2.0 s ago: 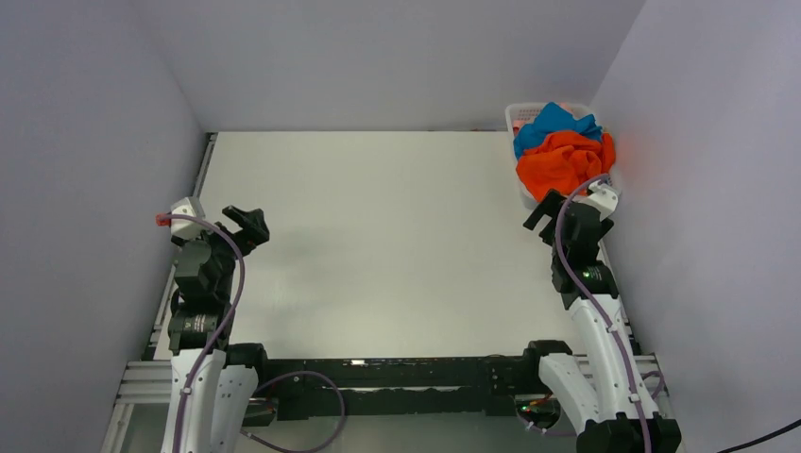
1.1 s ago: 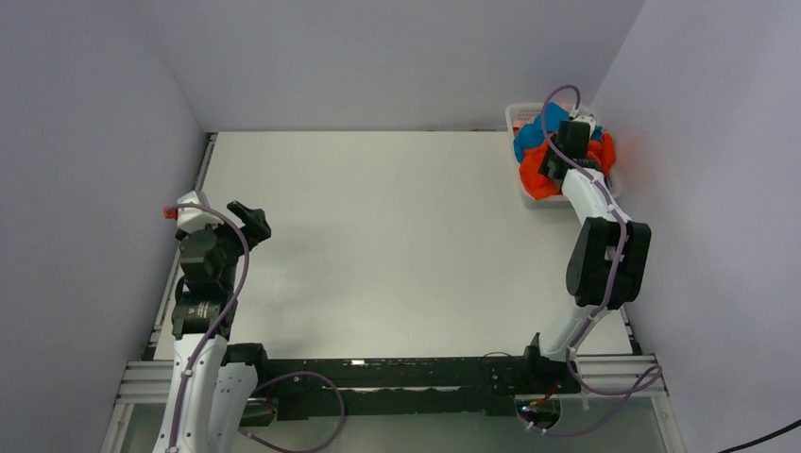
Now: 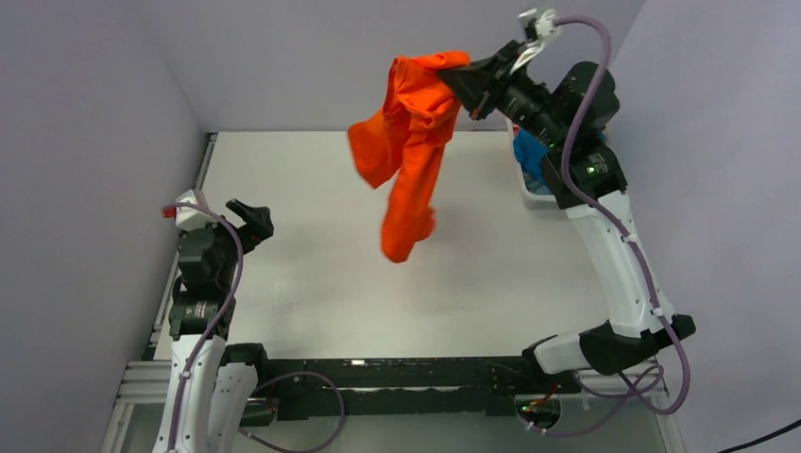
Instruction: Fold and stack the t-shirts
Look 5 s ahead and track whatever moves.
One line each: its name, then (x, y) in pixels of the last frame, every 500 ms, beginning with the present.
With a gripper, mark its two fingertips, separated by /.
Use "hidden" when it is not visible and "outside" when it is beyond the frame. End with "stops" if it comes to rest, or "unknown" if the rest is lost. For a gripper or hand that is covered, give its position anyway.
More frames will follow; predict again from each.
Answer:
orange t-shirt: (407, 144) (393, 182) (395, 211) (397, 234) (397, 234) (396, 234) (396, 194) (379, 156) (377, 108) (387, 220) (390, 257)
robot's left gripper: (235, 225)/(265, 207) (273, 233)/(298, 217) (328, 237)/(353, 228) (352, 238)/(369, 233) (361, 234)/(361, 234) (357, 223)/(357, 223) (312, 143)/(312, 143) (277, 47)/(277, 47) (256, 44)/(256, 44) (294, 274)/(305, 267) (296, 241)/(326, 226)
robot's right gripper: (441, 69)/(442, 68) (451, 219)/(484, 221) (471, 216)/(506, 221) (463, 228)/(497, 231) (463, 233)/(496, 237) (467, 230)/(467, 230) (480, 162)/(481, 161) (476, 81)/(477, 81) (468, 69)/(468, 69) (451, 244)/(478, 241) (453, 240)/(484, 244)

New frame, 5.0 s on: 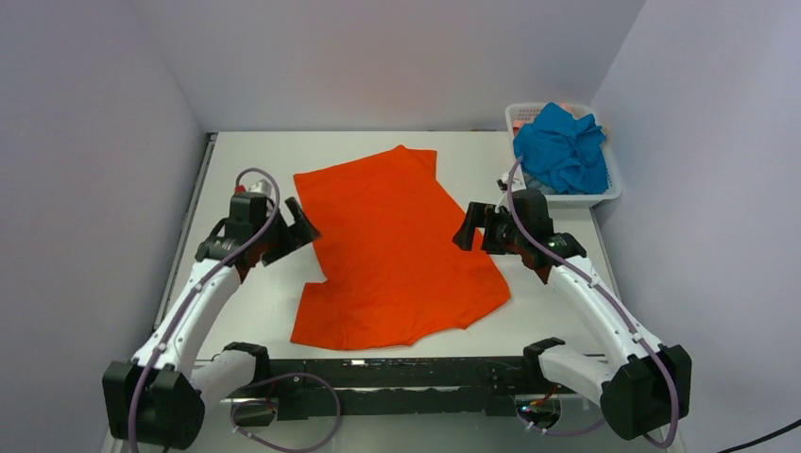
orange t-shirt: (390, 257) (390, 257) (394, 263) (394, 269) (393, 268) (390, 264) (386, 260) (383, 259) (376, 244) (398, 235) (400, 234)
robot's left gripper: (290, 250)/(319, 234) (335, 208)/(361, 197) (328, 229)/(354, 217) (329, 250)/(354, 238) (330, 251)/(355, 240) (324, 259)/(351, 248) (316, 242)/(345, 232) (318, 213)/(347, 204) (315, 219)/(343, 209) (323, 254)/(350, 243) (287, 251)/(320, 237)
robot's right gripper: (454, 239)/(486, 241) (446, 261)/(476, 271) (419, 179)/(448, 187) (391, 176)/(417, 180) (377, 172)/(402, 174) (379, 152)/(404, 158) (382, 156)/(408, 160) (400, 246)/(432, 244) (420, 253)/(452, 258) (433, 186)/(462, 190) (466, 181)/(499, 191)

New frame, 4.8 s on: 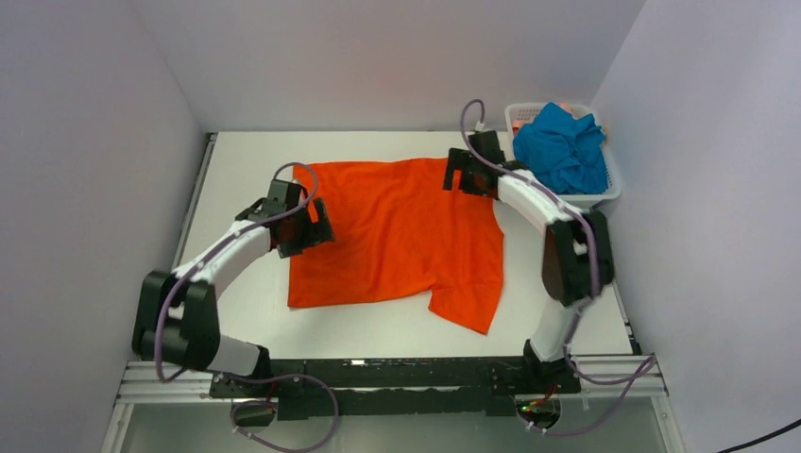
orange t-shirt: (400, 234) (400, 234) (400, 234) (400, 234) (400, 234) (399, 233) (399, 211) (382, 171) (382, 203) (395, 255) (399, 275)
robot's left gripper: (303, 251)/(334, 239) (274, 305)/(306, 287) (282, 305)/(299, 294) (300, 290)/(300, 290) (296, 289)/(296, 289) (297, 290)/(297, 290) (295, 243)/(295, 243) (251, 146)/(251, 146) (172, 126)/(172, 126) (243, 137)/(243, 137) (300, 195)/(300, 195)
robot's right gripper: (448, 185)/(480, 191) (476, 212)/(508, 225) (476, 224)/(508, 237) (481, 256)/(514, 268) (470, 321)/(495, 328) (473, 322)/(481, 324) (475, 235)/(475, 235) (516, 134)/(517, 135) (585, 93)/(586, 93) (525, 104)/(526, 104) (472, 172)/(473, 172)

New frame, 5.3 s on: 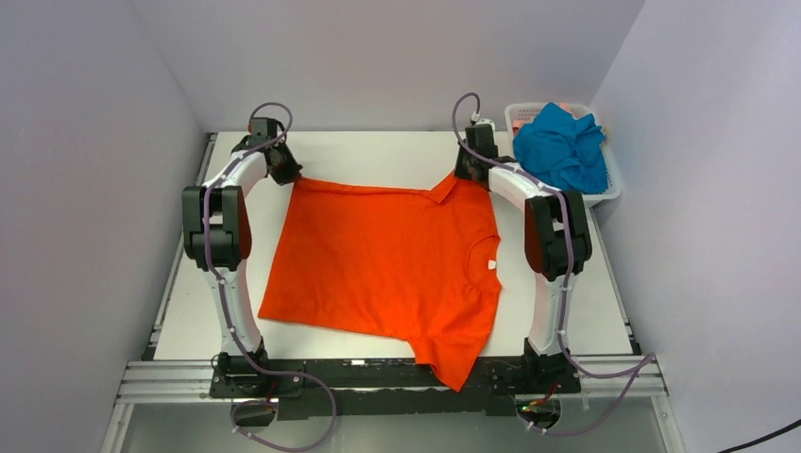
orange t-shirt: (393, 268) (392, 274) (389, 280) (389, 283) (389, 283) (394, 272) (396, 259) (398, 247) stops
robot's left gripper: (302, 178)/(302, 178) (298, 194)/(298, 194) (294, 207)/(294, 207) (271, 226)/(299, 213) (300, 211)/(327, 199) (300, 218)/(325, 203) (299, 198)/(323, 182) (277, 233)/(307, 215) (273, 296)/(298, 278) (286, 276)/(291, 272) (289, 271)/(289, 271)
robot's right gripper: (459, 171)/(460, 171) (469, 198)/(470, 198) (469, 242)/(469, 242) (451, 272)/(483, 283) (443, 234)/(474, 244) (453, 218)/(481, 231) (451, 190)/(479, 201) (467, 216)/(499, 225) (453, 264)/(486, 266) (441, 292)/(471, 288) (449, 316)/(460, 313)

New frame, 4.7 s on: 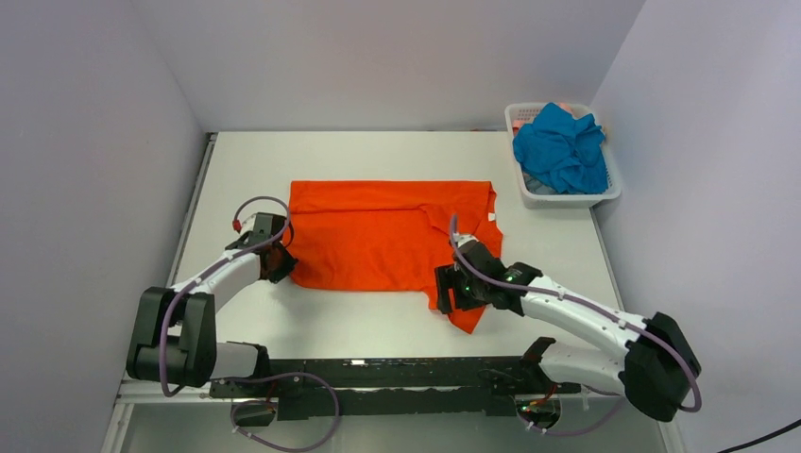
orange t-shirt: (399, 243) (399, 243) (396, 237) (392, 232) (389, 226) (389, 226) (389, 225) (389, 225) (389, 226) (388, 229) (387, 233)
robot's left gripper: (289, 271)/(289, 271) (287, 273)/(287, 273) (287, 275)/(287, 275) (287, 239)/(287, 239) (292, 226)/(292, 226) (282, 225)/(302, 207) (284, 208)/(311, 188) (308, 205)/(335, 190) (322, 197)/(346, 183) (327, 240)/(350, 225) (338, 291)/(366, 279)
robot's right gripper: (438, 305)/(464, 299) (453, 317)/(454, 317) (451, 300)/(452, 300) (455, 246)/(455, 246) (457, 226)/(457, 226) (454, 210)/(464, 208) (449, 211)/(483, 209) (420, 207)/(450, 206) (427, 203)/(459, 205) (417, 218)/(446, 227) (390, 175)/(414, 176)

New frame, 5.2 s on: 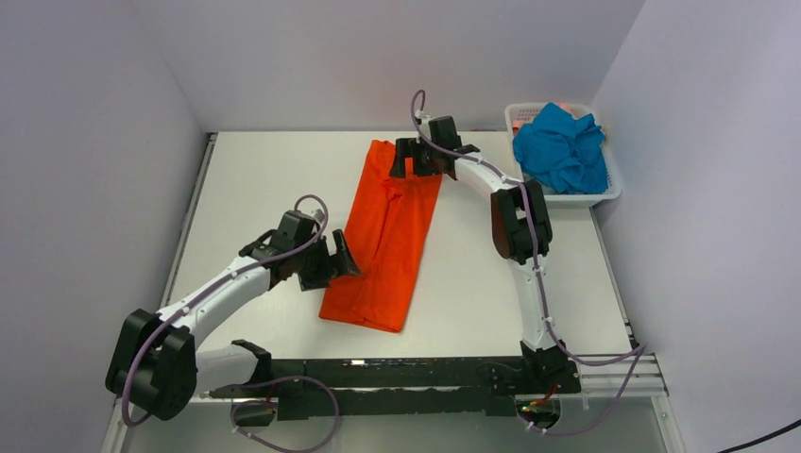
orange t-shirt: (387, 234) (387, 234) (387, 235) (388, 235) (391, 233) (393, 229) (393, 211) (394, 204) stops
robot's left gripper: (330, 284)/(359, 272) (312, 312)/(341, 302) (328, 303)/(337, 299) (330, 301)/(330, 301) (326, 313)/(326, 313) (345, 273)/(345, 273) (356, 223)/(356, 223) (361, 201)/(361, 201) (349, 197)/(369, 185) (324, 210)/(352, 196) (334, 242)/(349, 233)
robot's right gripper: (389, 175)/(414, 173) (364, 291)/(382, 267) (380, 325)/(390, 306) (391, 333)/(397, 322) (391, 335)/(391, 335) (398, 298)/(398, 298) (412, 243)/(412, 243) (418, 216)/(419, 215) (415, 208)/(431, 204) (409, 213)/(439, 206) (386, 271)/(406, 250)

